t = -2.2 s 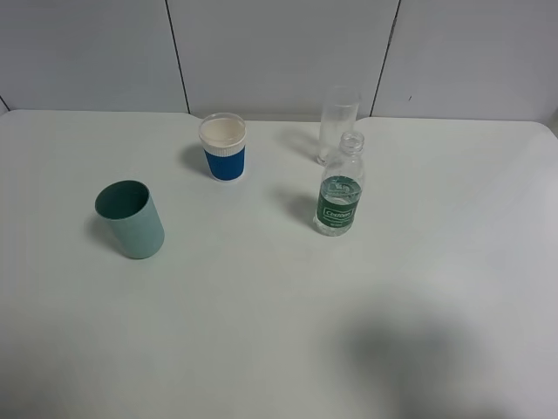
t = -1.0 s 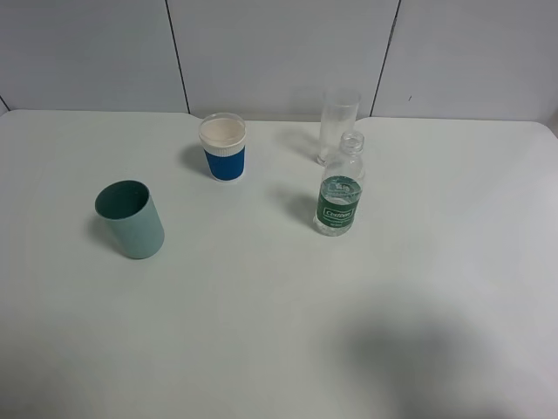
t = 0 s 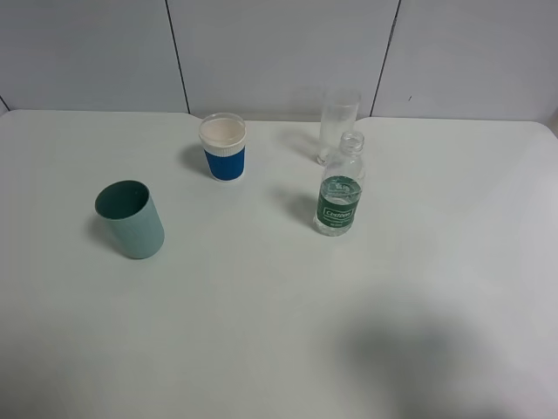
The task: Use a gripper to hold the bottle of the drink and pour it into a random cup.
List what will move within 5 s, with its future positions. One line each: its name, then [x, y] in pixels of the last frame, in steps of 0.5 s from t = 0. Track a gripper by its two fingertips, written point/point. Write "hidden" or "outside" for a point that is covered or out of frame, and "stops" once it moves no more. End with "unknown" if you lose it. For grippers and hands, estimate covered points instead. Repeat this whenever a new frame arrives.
black robot gripper: outside outside outside [507, 201]/[507, 186] [456, 190]/[456, 176] [423, 208]/[421, 196] [391, 208]/[388, 196] [375, 222]/[372, 212] [358, 237]/[356, 228] [347, 228]/[359, 223] [340, 225]/[363, 215]

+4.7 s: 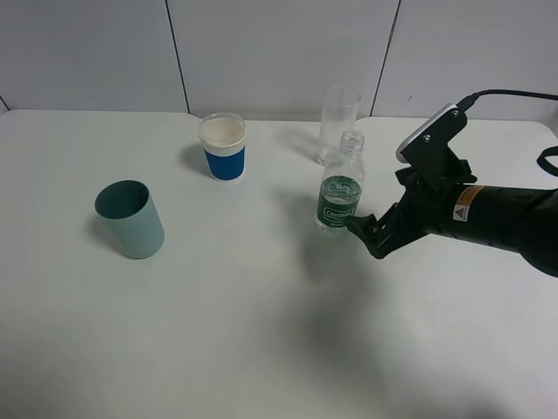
clear plastic bottle with green label: [340, 186] [340, 186] [340, 186] [340, 186] [340, 186] [340, 186] [340, 186] [339, 187] [341, 186] [353, 174] [382, 164]
black robot gripper: [346, 221]/[364, 216] [336, 227]/[363, 213] [333, 221]/[363, 201] [323, 214]/[358, 189] [314, 209]/[352, 181] [313, 218]/[349, 188] [308, 214]/[344, 186] [315, 206]/[339, 187] [317, 203]/[340, 186] [327, 190]/[352, 174] [354, 181]/[382, 166]

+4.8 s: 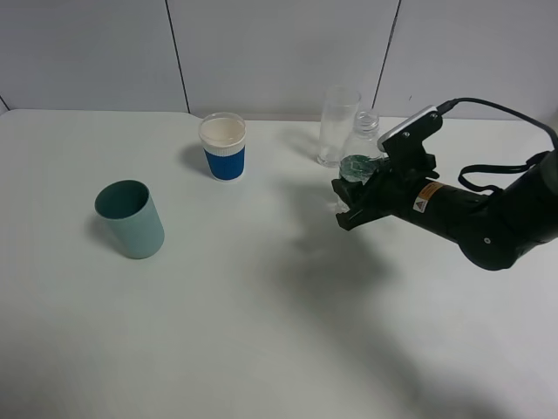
clear plastic bottle with green label: [359, 167] [407, 162] [438, 158] [454, 150] [473, 127] [482, 109] [487, 108] [489, 113] [456, 98] [437, 90] [430, 89]
black robot gripper: [333, 182]/[359, 168] [377, 180]/[407, 164] [406, 176]/[438, 161] [420, 167]/[452, 153] [437, 146]/[466, 135] [447, 130]/[475, 121] [456, 126]/[483, 120] [465, 123]/[492, 123] [442, 117]/[466, 107] [430, 115]/[451, 98] [427, 116]/[448, 95]

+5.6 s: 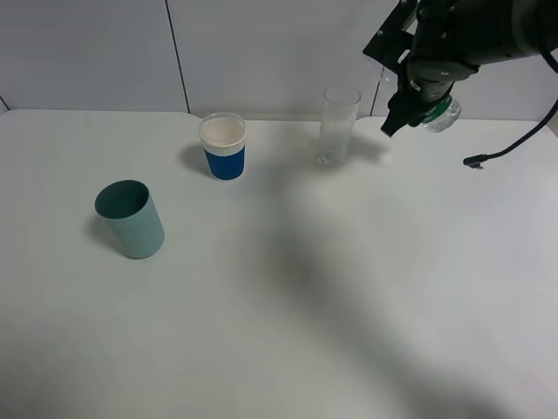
clear plastic bottle with green label: [414, 90] [402, 89] [400, 87] [401, 87] [408, 89] [410, 89] [406, 87] [406, 87] [403, 84] [399, 80] [401, 79]
black robot gripper: [415, 116]/[432, 93] [404, 112]/[419, 88] [405, 110]/[418, 85] [408, 109]/[419, 83] [416, 110]/[425, 84] [418, 109]/[426, 84] [415, 107]/[422, 81] [416, 106]/[422, 81] [411, 102]/[419, 77] [407, 99]/[415, 74] [410, 97]/[417, 72]

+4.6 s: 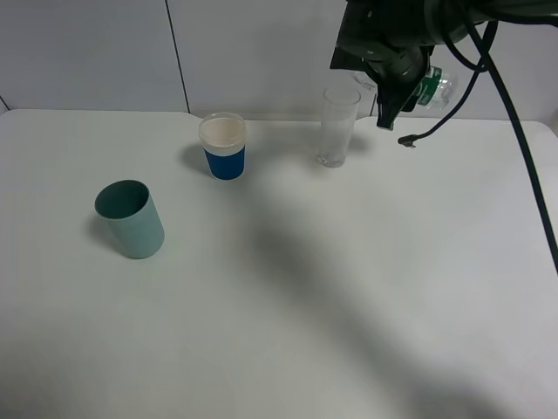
clear plastic bottle with green label: [398, 79] [401, 79] [403, 78] [406, 77] [407, 76] [408, 76] [408, 75] [409, 74] [413, 79] [416, 85] [417, 83]
black robot gripper: [406, 99]/[415, 73] [411, 97]/[417, 71] [415, 95]/[419, 70] [419, 93]/[421, 68] [420, 92]/[422, 66] [422, 90]/[423, 65] [423, 90]/[424, 65] [424, 89]/[425, 63] [428, 93]/[428, 67] [431, 99]/[431, 73] [434, 96]/[433, 71]

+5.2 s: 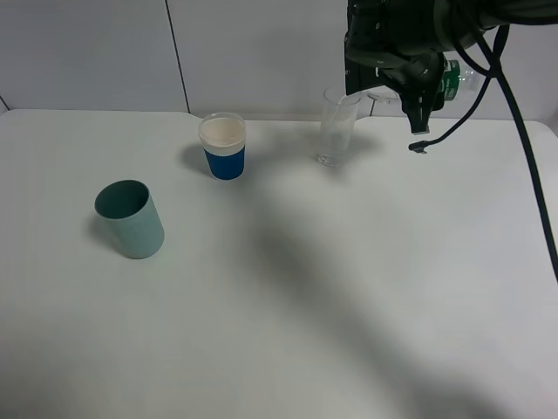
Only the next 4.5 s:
clear plastic bottle with green label: [418, 83] [419, 82] [422, 81] [424, 81] [426, 80] [427, 78] [428, 77] [427, 76] [428, 74] [430, 71]
black robot gripper: [435, 95]/[433, 70] [438, 94]/[435, 69] [441, 93]/[438, 68] [443, 92]/[440, 66] [445, 90]/[441, 65] [446, 88]/[442, 63] [447, 86]/[443, 61] [447, 85]/[442, 60] [448, 82]/[442, 58] [450, 78]/[444, 54]

